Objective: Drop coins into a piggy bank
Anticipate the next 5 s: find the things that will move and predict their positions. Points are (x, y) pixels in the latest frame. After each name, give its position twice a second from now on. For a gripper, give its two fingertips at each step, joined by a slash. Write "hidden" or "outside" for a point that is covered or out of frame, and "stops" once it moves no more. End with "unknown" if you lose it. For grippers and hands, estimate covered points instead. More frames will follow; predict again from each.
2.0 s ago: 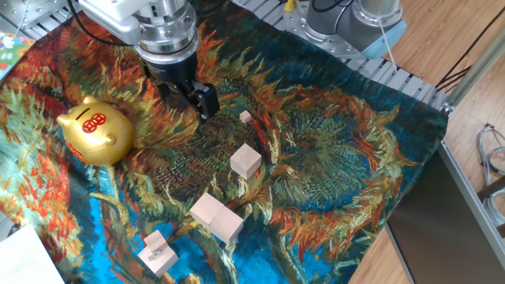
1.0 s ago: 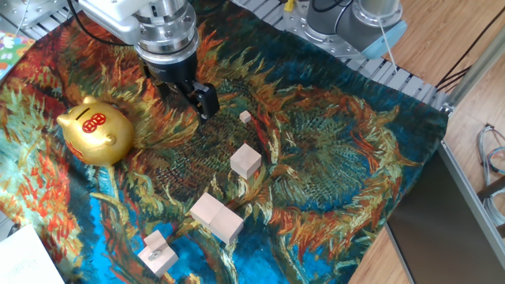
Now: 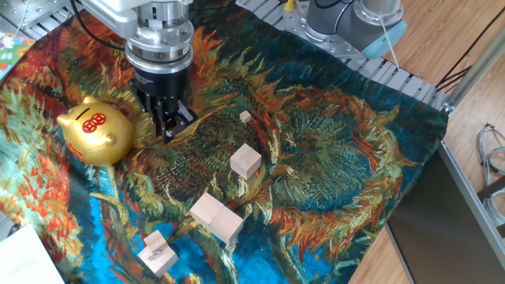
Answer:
gripper: (171, 139)/(162, 131) (174, 144)/(165, 137) (172, 151)/(163, 144) (166, 164)/(157, 156) (160, 167)/(160, 167) (186, 155)/(180, 149) (195, 144)/(185, 137) (195, 144)/(176, 131) (192, 156)/(172, 143) (191, 160)/(170, 147) (186, 178)/(166, 165)

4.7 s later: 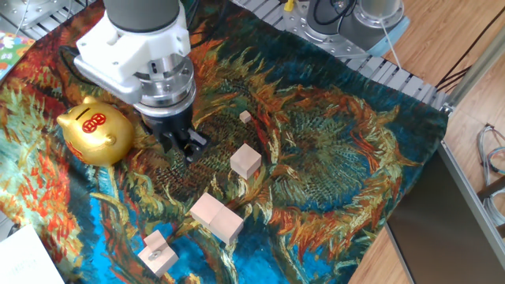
gripper: (191, 160)/(170, 148) (185, 183)/(166, 170) (183, 193)/(163, 180) (168, 223)/(149, 209) (162, 236)/(144, 223) (157, 256)/(141, 242) (152, 259)/(137, 244) (149, 262)/(135, 246) (151, 269)/(138, 253) stops

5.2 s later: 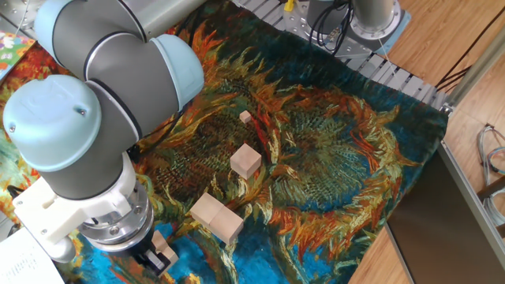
gripper: (155, 266)/(141, 252) (154, 264)/(140, 250) (155, 264)/(141, 250) (150, 269)/(137, 257) (149, 271)/(136, 258) stops

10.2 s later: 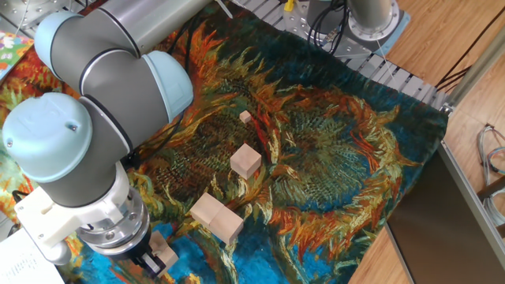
gripper: (153, 266)/(144, 257) (154, 267)/(145, 257) (154, 266)/(146, 256) (153, 263)/(153, 262) (151, 262)/(150, 261) (149, 258)/(148, 257) (146, 252)/(145, 252) (146, 252)/(146, 252) (147, 252)/(146, 252) (148, 257)/(148, 257) (149, 259)/(148, 259)

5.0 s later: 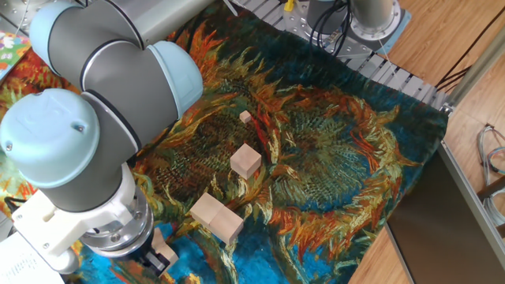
gripper: (149, 259)/(148, 259) (150, 247)/(149, 247) (148, 239)/(147, 239) (134, 214)/(133, 213) (123, 194)/(122, 193) (112, 173)/(111, 173) (107, 161)/(107, 160) (98, 140)/(97, 140) (90, 136)/(89, 136) (84, 133)/(84, 133) (77, 121)/(77, 121)

